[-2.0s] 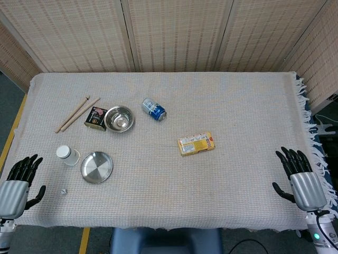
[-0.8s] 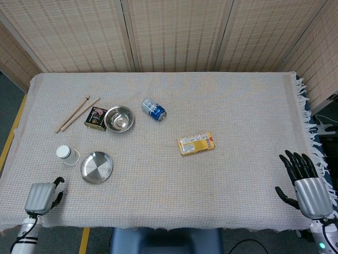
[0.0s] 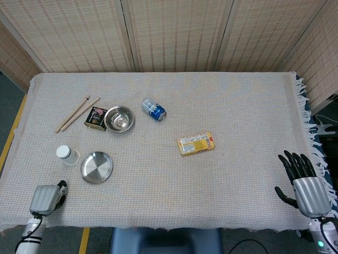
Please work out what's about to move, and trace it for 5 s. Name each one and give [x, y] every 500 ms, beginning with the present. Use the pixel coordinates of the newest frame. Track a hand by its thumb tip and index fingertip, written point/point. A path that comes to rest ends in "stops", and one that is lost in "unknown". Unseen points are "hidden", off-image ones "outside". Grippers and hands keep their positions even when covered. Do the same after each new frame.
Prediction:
small white die: [64, 192] [64, 191] [68, 187] [89, 170] [88, 171] [88, 171] [88, 171] [88, 171] [88, 171] [88, 171] hidden
white paper cup: [68, 155] [68, 155] [68, 155] [68, 155] [68, 155] [68, 155] [68, 155] [68, 155] [71, 155] [81, 157] [94, 169]
left robot hand: [64, 195]/[66, 186] [64, 194]/[64, 188] [68, 190]/[68, 184] [88, 173]/[89, 167] [90, 171]/[91, 157] [67, 164]/[65, 138] [64, 163]/[64, 138] [64, 160]/[67, 140] [65, 159]/[68, 144] [73, 163]/[77, 146] [87, 174]/[92, 158]

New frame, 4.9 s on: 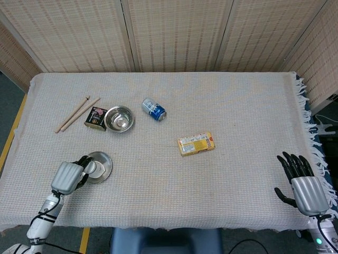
white paper cup: [94, 169] [91, 167] [96, 164] [92, 163] [92, 172] [90, 168] [90, 171] [84, 167] [79, 165] [71, 164] [64, 163]
round steel plate: [97, 167] [97, 167] [97, 167] [97, 167] [94, 170] [94, 172] [93, 172] stops
left robot hand: [87, 175]/[92, 158] [85, 173]/[89, 156] [89, 170]/[96, 154] [85, 169]/[91, 153] [86, 177]/[92, 162] [83, 174]/[89, 158] [82, 177]/[89, 161] [77, 172]/[83, 156] [71, 172]/[76, 156] [63, 171]/[69, 154] [58, 169]/[62, 153]

